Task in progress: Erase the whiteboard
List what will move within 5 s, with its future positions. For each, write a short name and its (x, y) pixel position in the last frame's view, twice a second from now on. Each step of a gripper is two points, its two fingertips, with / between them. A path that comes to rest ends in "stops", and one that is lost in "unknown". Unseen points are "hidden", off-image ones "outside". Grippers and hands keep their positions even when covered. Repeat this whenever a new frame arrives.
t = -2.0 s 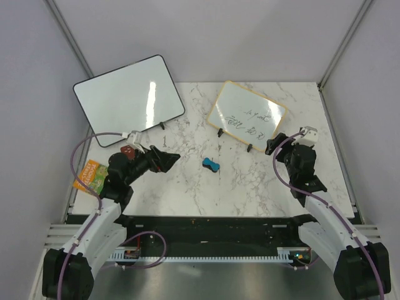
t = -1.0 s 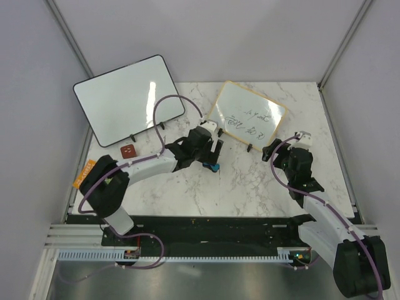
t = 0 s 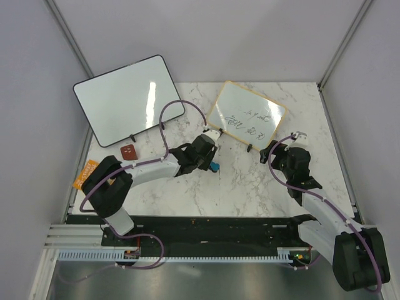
robot's left gripper: (201, 158)/(208, 161) (208, 169)/(210, 170) (221, 164)/(222, 165) (217, 149)/(228, 156) (210, 157)/(224, 169) (213, 160)/(221, 168) (214, 161)/(214, 161) (212, 146)/(212, 146) (223, 131)/(223, 131) (223, 134)/(223, 134) (223, 136)/(223, 136)
robot's right gripper: (262, 151)/(280, 155) (262, 150)/(281, 155) (262, 150)/(281, 155) (262, 151)/(281, 156) (262, 151)/(280, 156) (261, 152)/(280, 157) (260, 152)/(279, 157) (265, 147)/(282, 152) (273, 126)/(289, 132) (274, 117)/(286, 124) (275, 108)/(280, 113)

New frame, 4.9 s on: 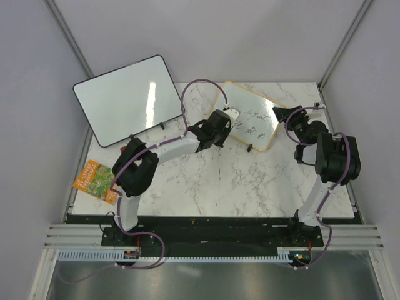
blue bone-shaped eraser: hidden hidden hidden hidden hidden hidden (259, 124) (262, 128) (249, 128) (230, 126) (220, 122)
robot's left gripper: (222, 137)/(222, 137) (225, 126)/(225, 126) (225, 119)/(225, 119) (227, 115)/(227, 115) (226, 117)/(226, 117) (226, 117)/(226, 117) (251, 122)/(251, 122) (263, 132)/(263, 132) (251, 130)/(251, 130) (226, 127)/(226, 127) (222, 124)/(222, 124)
robot's right gripper: (275, 108)/(282, 113) (275, 110)/(277, 114) (274, 112)/(274, 112) (272, 115)/(273, 115) (270, 116)/(270, 116) (266, 116)/(267, 116) (269, 116)/(270, 116) (269, 117)/(269, 117) (267, 118)/(268, 118) (262, 120)/(263, 120) (262, 120)/(262, 120)

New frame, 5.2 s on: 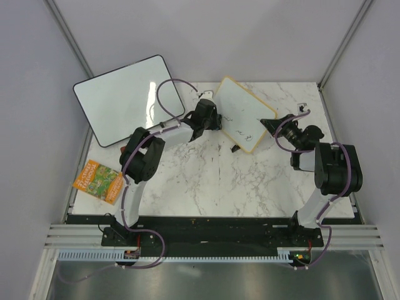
blue bone-shaped eraser: (218, 121) (226, 114) (242, 119) hidden hidden hidden (240, 137) (240, 129) (239, 128) (243, 128) (249, 130)
robot's left gripper: (218, 121)/(218, 121) (228, 114)/(228, 114) (244, 122)/(244, 122) (257, 143)/(257, 143) (254, 148)/(254, 148) (237, 144)/(237, 144) (243, 138)/(243, 138) (238, 129)/(238, 129) (240, 128)/(240, 128) (245, 129)/(245, 129) (250, 130)/(250, 130)

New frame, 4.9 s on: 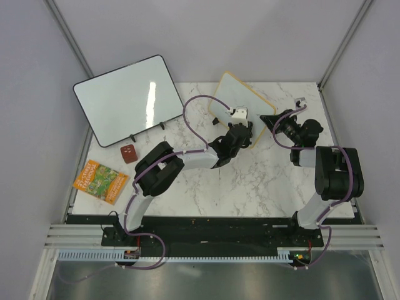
blue bone-shaped eraser: (249, 130) (252, 131) (251, 129) (239, 124) (233, 121) (243, 126) (248, 128) (234, 118) (224, 111) (215, 109) (221, 111)
robot's left gripper: (250, 130)/(250, 130) (253, 130)/(253, 130) (251, 129)/(251, 129) (239, 124)/(239, 124) (232, 120)/(232, 120) (242, 125)/(242, 125) (252, 131)/(252, 131) (238, 120)/(238, 120) (223, 109)/(223, 109) (212, 110)/(212, 110) (225, 112)/(225, 112)

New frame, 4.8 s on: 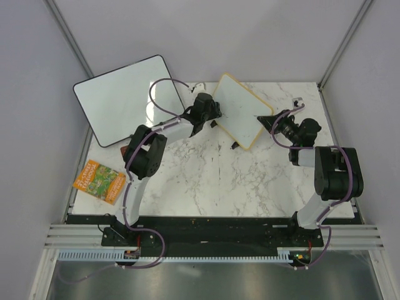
blue bone-shaped eraser: (217, 109) (229, 113) (227, 114) (224, 106) (230, 94) hidden hidden hidden hidden hidden hidden
robot's left gripper: (218, 110)/(218, 110) (233, 116)/(233, 116) (229, 115)/(229, 115) (222, 110)/(222, 110) (231, 95)/(231, 95) (244, 106)/(244, 106) (252, 111)/(252, 111) (261, 116)/(261, 116) (257, 112)/(257, 112) (256, 116)/(256, 116) (249, 133)/(249, 133)

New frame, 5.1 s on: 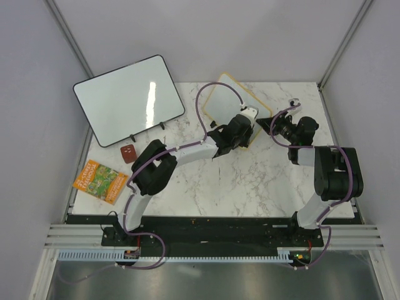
blue bone-shaped eraser: hidden hidden (238, 138) (238, 130) (239, 127) (240, 131) (240, 136) (232, 131) (220, 128) hidden hidden
yellow-framed whiteboard: (238, 111) (236, 111) (234, 111) (234, 111) (234, 111) (234, 111) (234, 111) (233, 114) (232, 116) (233, 119) (233, 120)
robot's left gripper: (248, 137)/(248, 137) (239, 148)/(239, 148) (236, 142)/(236, 142) (240, 131)/(240, 131) (241, 126)/(241, 126) (240, 133)/(240, 133) (241, 137)/(241, 137) (235, 135)/(235, 135) (219, 127)/(220, 127) (207, 130)/(220, 130) (203, 132)/(217, 132)
robot's right gripper: (257, 120)/(258, 120) (255, 120)/(255, 120) (254, 121)/(254, 120) (254, 121)/(254, 120) (254, 121)/(254, 121) (254, 121)/(254, 121) (254, 121)/(254, 121) (253, 122)/(253, 122) (253, 126)/(253, 126) (252, 132)/(255, 132) (249, 133)/(258, 132)

